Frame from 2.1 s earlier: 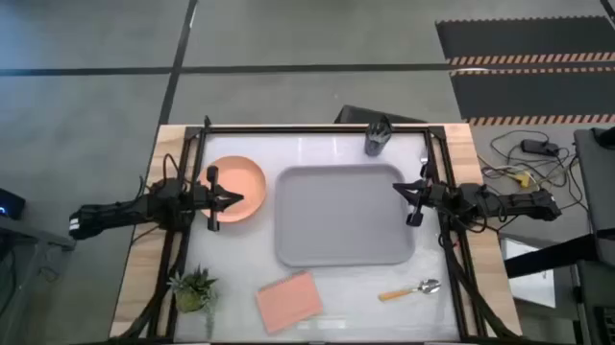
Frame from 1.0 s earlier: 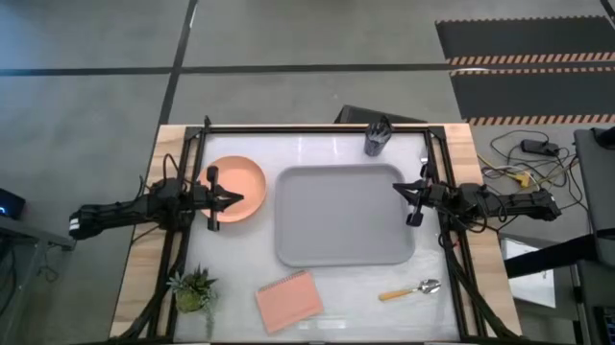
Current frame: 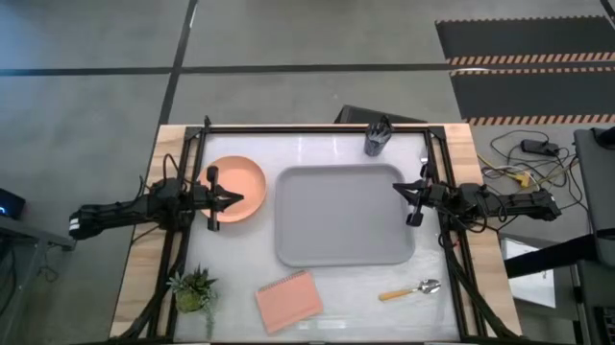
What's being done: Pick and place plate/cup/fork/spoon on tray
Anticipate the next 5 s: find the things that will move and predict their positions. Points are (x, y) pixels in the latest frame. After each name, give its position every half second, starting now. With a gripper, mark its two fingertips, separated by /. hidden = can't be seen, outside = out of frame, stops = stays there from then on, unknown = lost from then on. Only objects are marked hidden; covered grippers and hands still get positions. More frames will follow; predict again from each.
orange plate: (233, 189) (233, 189) (233, 189) (233, 189) (232, 189) (230, 189) (229, 188) (229, 187) (236, 183) (274, 178) (306, 190)
robot's left gripper: (244, 199)/(244, 199) (244, 197)/(244, 197) (230, 183)/(230, 183) (247, 173)/(247, 173) (254, 194)/(254, 194) (250, 213)/(250, 213) (246, 210)/(250, 214) (248, 211)/(250, 213) (252, 204)/(252, 205) (278, 195)/(278, 195) (305, 212)/(305, 212)
robot's right gripper: (393, 186)/(393, 186) (395, 183)/(395, 183) (397, 181)/(397, 181) (419, 166)/(419, 166) (419, 163)/(419, 163) stops

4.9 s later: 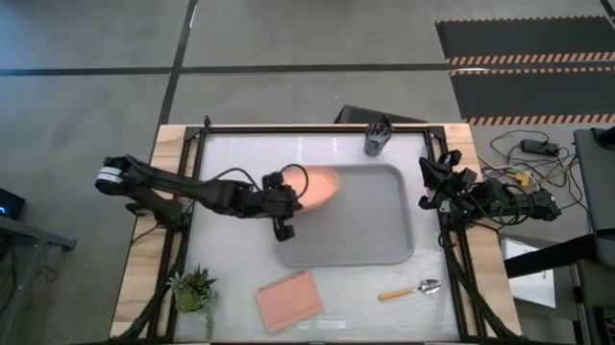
orange plate: (306, 189) (309, 194) (313, 200) (317, 205) stops
robot's left gripper: (301, 207)/(301, 207) (319, 226)/(319, 226) (318, 228)/(318, 228) (317, 231)/(318, 233) (316, 211)/(318, 220) (310, 200)/(310, 203) (291, 192)/(291, 192) (285, 188)/(285, 189) (276, 181)/(276, 181) (267, 181)/(267, 181) (265, 181)/(265, 181)
robot's right gripper: (419, 160)/(419, 160) (419, 160)/(419, 160) (419, 160)/(419, 160) (419, 160)/(419, 160) (419, 160)/(419, 160) (407, 168)/(407, 168) (400, 168)/(400, 168) (400, 171)/(400, 171) (405, 159)/(405, 159) (416, 158)/(416, 158) (422, 173)/(422, 173)

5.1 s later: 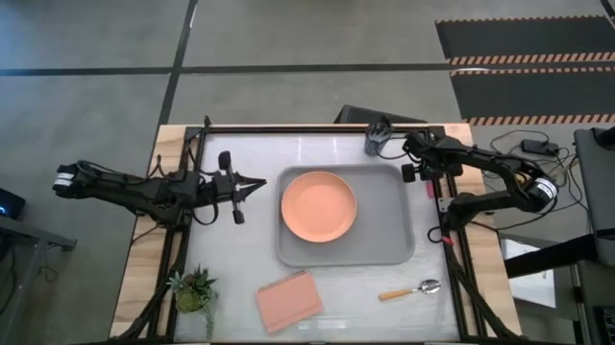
pink-handled fork: (428, 175) (428, 175) (428, 175) (426, 175) (421, 172) (419, 172) (418, 172) (414, 176) (407, 186) (399, 196) (394, 213)
robot's right gripper: (423, 174)/(423, 174) (423, 171)/(425, 171) (420, 172)/(426, 172) (417, 172)/(423, 172) (410, 172)/(415, 172) (410, 168)/(416, 167) (409, 170)/(415, 170) (411, 171)/(412, 171) (417, 163)/(418, 163) (397, 179)/(398, 179) (388, 219)/(389, 219)

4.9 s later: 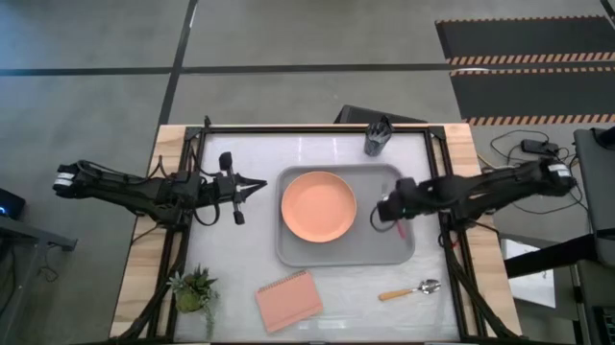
pink-handled fork: (394, 211) (396, 221) stops
yellow-handled spoon: (410, 290) (410, 290) (410, 290) (410, 290) (410, 290) (410, 290) (410, 290) (410, 291) (408, 292) (407, 294) (388, 264)
robot's right gripper: (388, 212)/(389, 212) (389, 225)/(390, 225) (388, 224)/(391, 224) (387, 225)/(394, 224) (379, 232)/(386, 231) (395, 282)/(398, 277) (416, 305)/(417, 299) (414, 300)/(413, 293) (413, 297)/(413, 297) (414, 300)/(414, 300) (391, 266)/(390, 265)

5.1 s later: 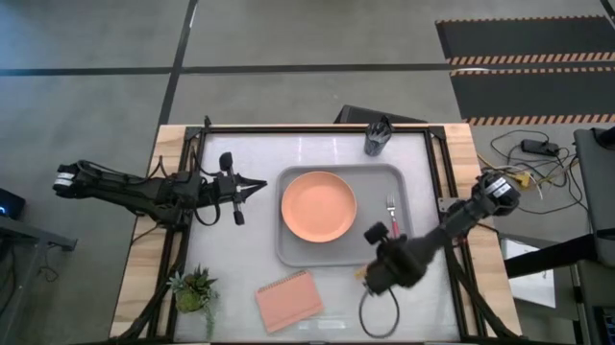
yellow-handled spoon: (383, 257) (377, 218) (376, 219) stops
robot's right gripper: (385, 255)/(385, 255) (381, 211)/(381, 211) (376, 213)/(376, 213) (376, 215)/(376, 215) (370, 217)/(365, 216) (363, 207)/(362, 205) (369, 163)/(369, 163) (365, 135)/(366, 135) (365, 136)/(373, 132) (362, 140)/(367, 137) (366, 134)/(366, 134)

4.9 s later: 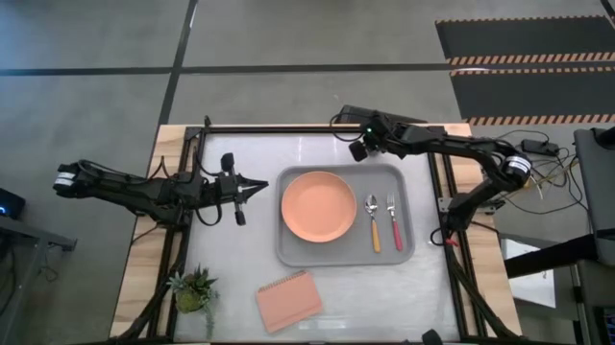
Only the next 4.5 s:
dark translucent cup: (377, 140) (378, 153) (373, 170) stops
robot's left gripper: (268, 183)/(268, 183) (268, 183)/(268, 183) (268, 183)/(268, 183) (268, 183)/(268, 183) (268, 183)/(268, 183) (254, 187)/(254, 187) (243, 200)/(243, 200) stops
robot's right gripper: (366, 135)/(366, 135) (361, 148)/(361, 148) (358, 172)/(358, 172) (357, 175)/(357, 175) (356, 175)/(360, 171) (361, 182)/(363, 177) (370, 189)/(370, 185) (390, 191)/(390, 187) (405, 191)/(405, 187) (397, 196)/(397, 192)

